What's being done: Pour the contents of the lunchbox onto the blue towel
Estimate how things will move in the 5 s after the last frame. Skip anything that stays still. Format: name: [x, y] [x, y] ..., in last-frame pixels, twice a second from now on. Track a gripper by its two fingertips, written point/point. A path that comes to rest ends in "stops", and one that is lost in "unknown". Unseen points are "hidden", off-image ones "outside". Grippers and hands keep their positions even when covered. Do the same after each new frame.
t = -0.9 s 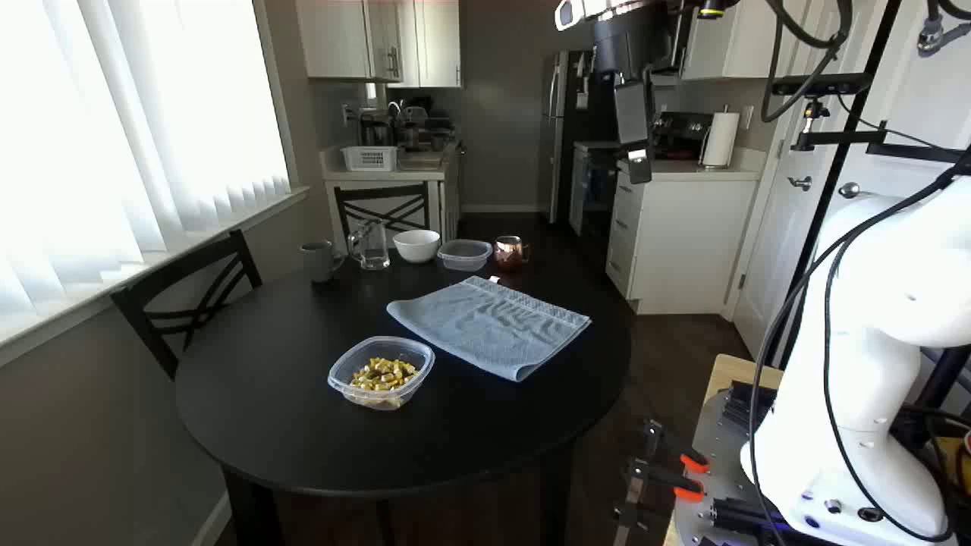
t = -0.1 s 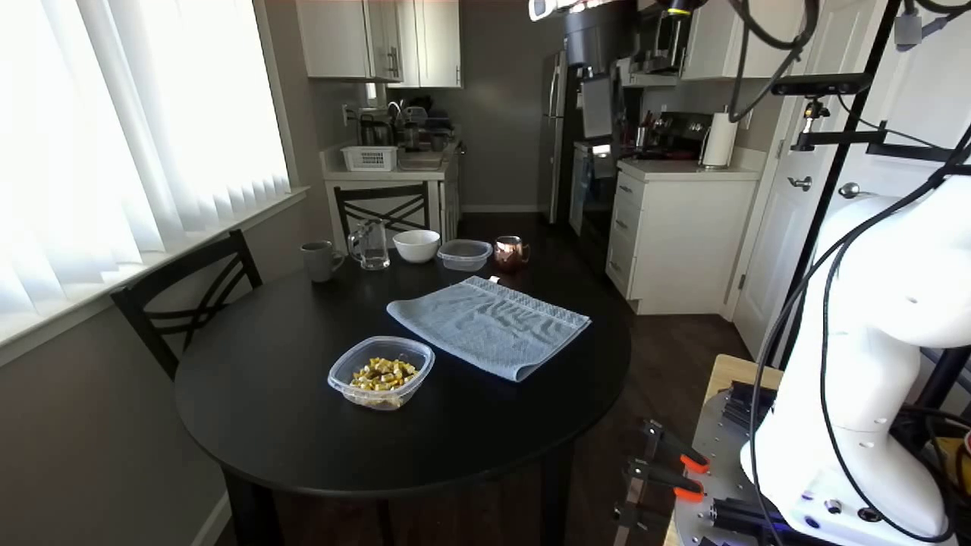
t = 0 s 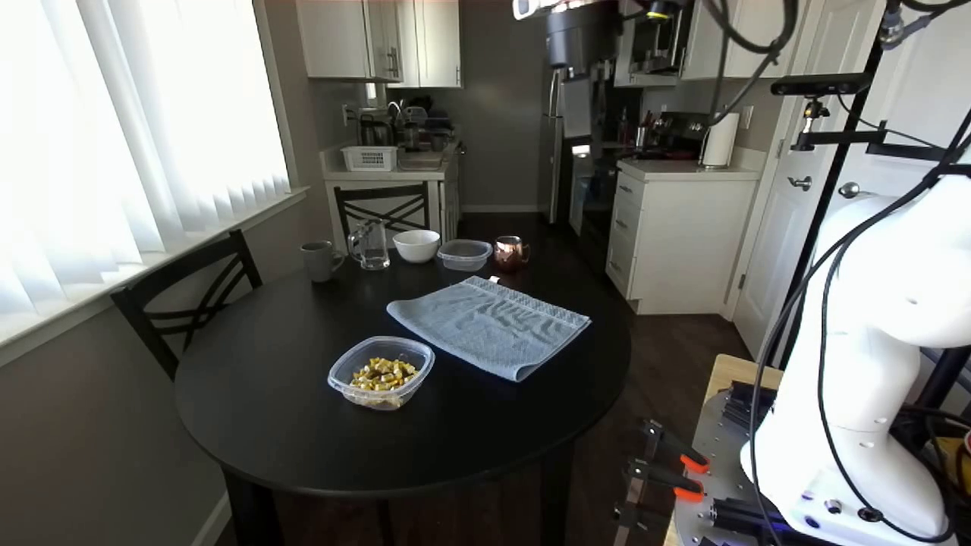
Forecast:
clear plastic lunchbox: [381, 372] [381, 372] [381, 372] [381, 372] [381, 372] [381, 372] [381, 371] [387, 347] [390, 333] stops
gold-wrapped candies: [382, 378] [382, 378] [382, 378] [382, 378] [382, 378] [382, 378] [382, 377] [391, 359] [395, 351] stops
gripper: [594, 158]/[585, 176] [479, 209]/[456, 226] [444, 268]/[417, 287] [430, 289]/[403, 308] [433, 300]/[406, 320] [421, 306]/[393, 325] [414, 320]/[387, 338] [404, 333]/[387, 344] [394, 345]/[391, 347] [386, 345]/[386, 345] [384, 340]/[382, 341]

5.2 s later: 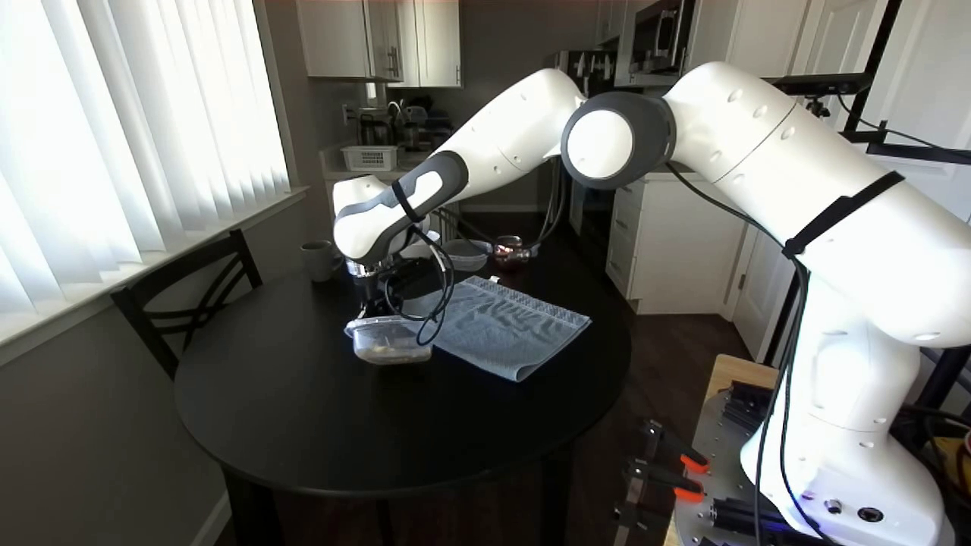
clear plastic lunchbox: [390, 338] [413, 354] [420, 359] [420, 358] [420, 358] [418, 357] [409, 348] [395, 318] [399, 303] [408, 293] [452, 263]
gold-wrapped candies: [393, 352] [417, 359] [424, 360] [423, 359] [423, 359] [421, 359] [412, 350] [397, 324] [401, 311] [411, 302] [453, 273]
gripper: [390, 343]/[384, 348] [415, 339]/[403, 355] [421, 325]/[410, 347] [428, 313]/[418, 334] [437, 318]/[428, 333] [432, 333]/[429, 338] [423, 332]/[422, 334] [417, 295]/[416, 295] [422, 287]/[421, 288] [431, 269]/[430, 270] [471, 224]/[470, 225]

